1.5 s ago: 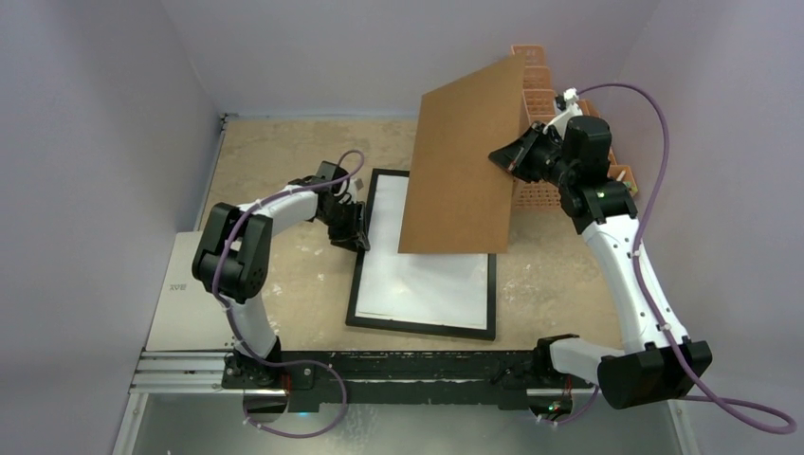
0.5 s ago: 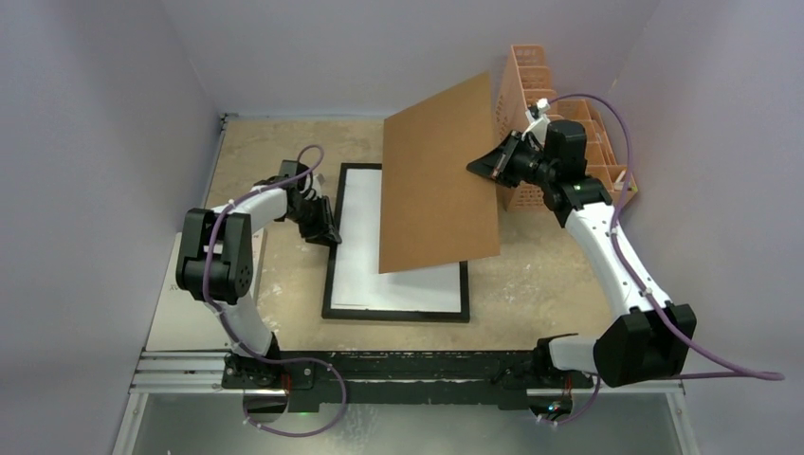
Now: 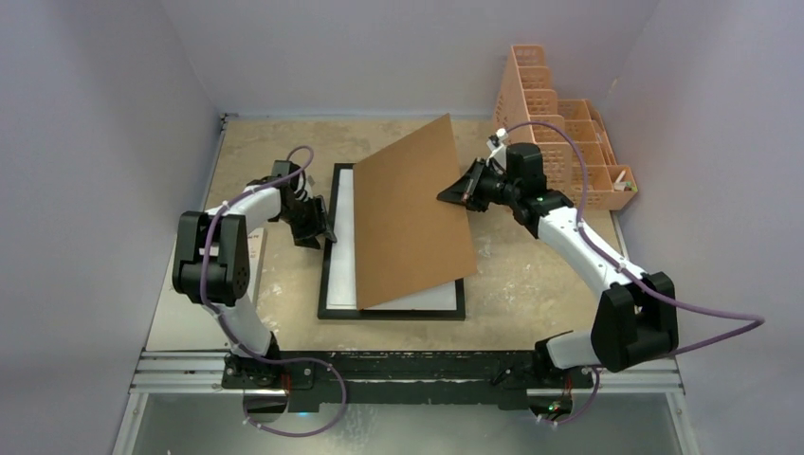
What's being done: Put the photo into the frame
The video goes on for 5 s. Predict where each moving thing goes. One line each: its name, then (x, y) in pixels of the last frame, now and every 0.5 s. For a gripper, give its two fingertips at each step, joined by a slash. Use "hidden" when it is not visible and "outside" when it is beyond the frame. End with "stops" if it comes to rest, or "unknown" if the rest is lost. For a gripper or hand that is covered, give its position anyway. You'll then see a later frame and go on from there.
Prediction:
brown backing board: (411, 215) (405, 219) (398, 224) (396, 225) (394, 227) (392, 230) (392, 233) stops
robot's right gripper: (439, 195)/(439, 195) (433, 202)/(433, 202) (429, 208)/(429, 208) (427, 209)/(427, 209) (426, 212)/(426, 212) (424, 221)/(425, 222) (418, 224)/(432, 232) (422, 228)/(442, 236) (434, 234)/(447, 239) (432, 230)/(453, 237) (442, 233)/(453, 236)

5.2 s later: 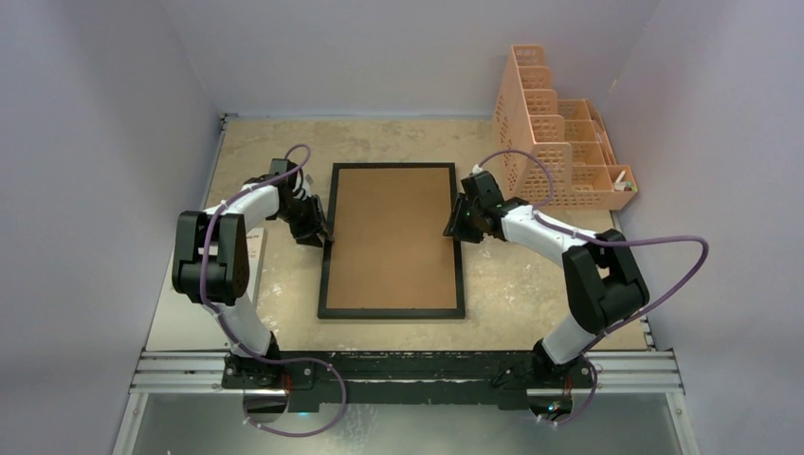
brown backing board: (392, 238) (392, 238) (392, 238) (392, 238) (392, 238) (392, 238) (392, 238) (392, 238) (392, 238) (412, 240) (420, 241)
black picture frame: (392, 239) (392, 239) (392, 239) (392, 239) (392, 239) (392, 239) (392, 239) (392, 239) (392, 239) (412, 240) (420, 242)
robot's left gripper: (323, 243)/(333, 239) (321, 244)/(334, 238) (323, 243)/(336, 237) (323, 244)/(337, 238) (326, 243)/(339, 237) (325, 243)/(338, 237) (322, 244)/(338, 237) (325, 243)/(335, 238) (325, 243)/(334, 239) (341, 245)/(349, 242) (352, 262)/(364, 254)
robot's right gripper: (446, 232)/(457, 235) (444, 215)/(456, 219) (436, 214)/(447, 218) (440, 212)/(453, 216) (437, 215)/(449, 218) (436, 213)/(448, 216) (434, 193)/(446, 196) (429, 204)/(435, 205) (434, 186)/(441, 187) (399, 148)/(425, 147) (397, 222)/(419, 216)

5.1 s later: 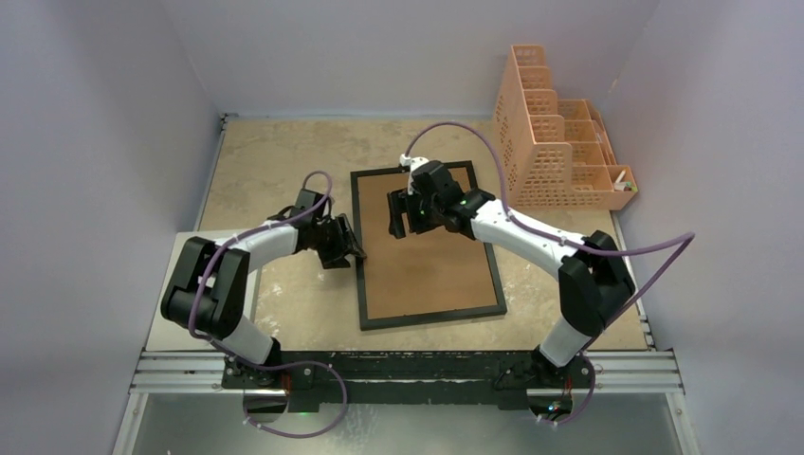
robot's right gripper: (391, 230)/(415, 222) (365, 282)/(384, 275) (367, 280)/(375, 279) (366, 280)/(372, 279) (367, 281)/(371, 280) (369, 282)/(370, 282) (371, 284)/(371, 284) (373, 281)/(373, 281) (376, 279)/(376, 279) (398, 277)/(398, 277) (383, 276)/(396, 272)

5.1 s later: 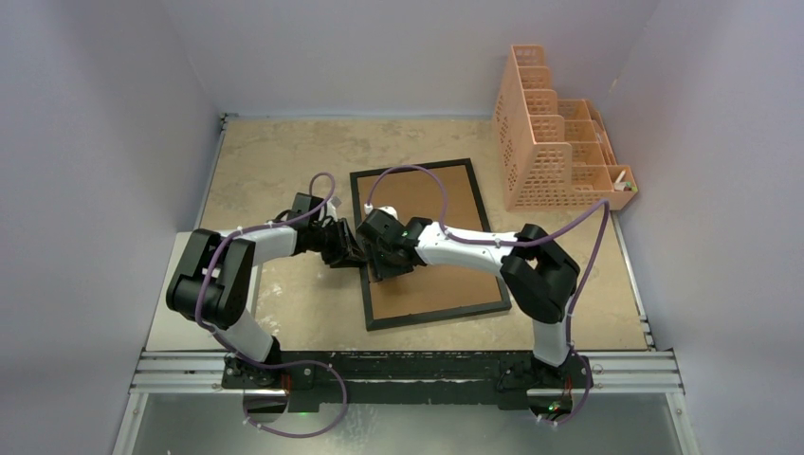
robot's left gripper: (358, 267)/(365, 263) (358, 267)/(365, 263) (358, 267)/(365, 263) (358, 267)/(365, 263) (358, 267)/(365, 263) (358, 267)/(365, 263) (358, 267)/(365, 263) (358, 267)/(365, 263) (349, 267)/(357, 263) (340, 237)/(349, 232) (345, 236)/(349, 233)
robot's right gripper: (377, 278)/(393, 273) (372, 281)/(392, 275) (373, 280)/(392, 275) (372, 280)/(392, 275) (373, 280)/(393, 275) (374, 281)/(392, 276) (376, 284)/(392, 279) (374, 283)/(390, 278) (378, 257)/(395, 256) (365, 254)/(382, 251) (360, 242)/(373, 240)

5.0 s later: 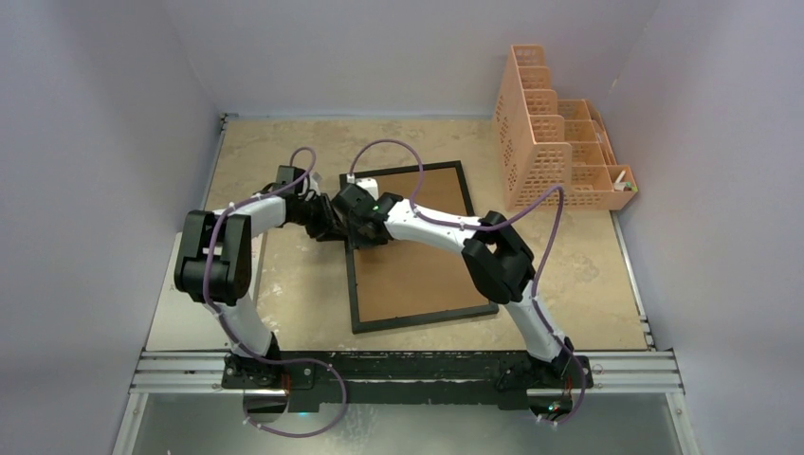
robot's right gripper: (359, 243)/(373, 241) (352, 235)/(366, 233) (354, 237)/(363, 236) (355, 238)/(364, 236) (357, 238)/(360, 238) (358, 239)/(358, 239) (360, 241)/(360, 241) (378, 218)/(379, 217) (365, 202)/(375, 200) (366, 238)/(388, 231) (363, 242)/(387, 234)

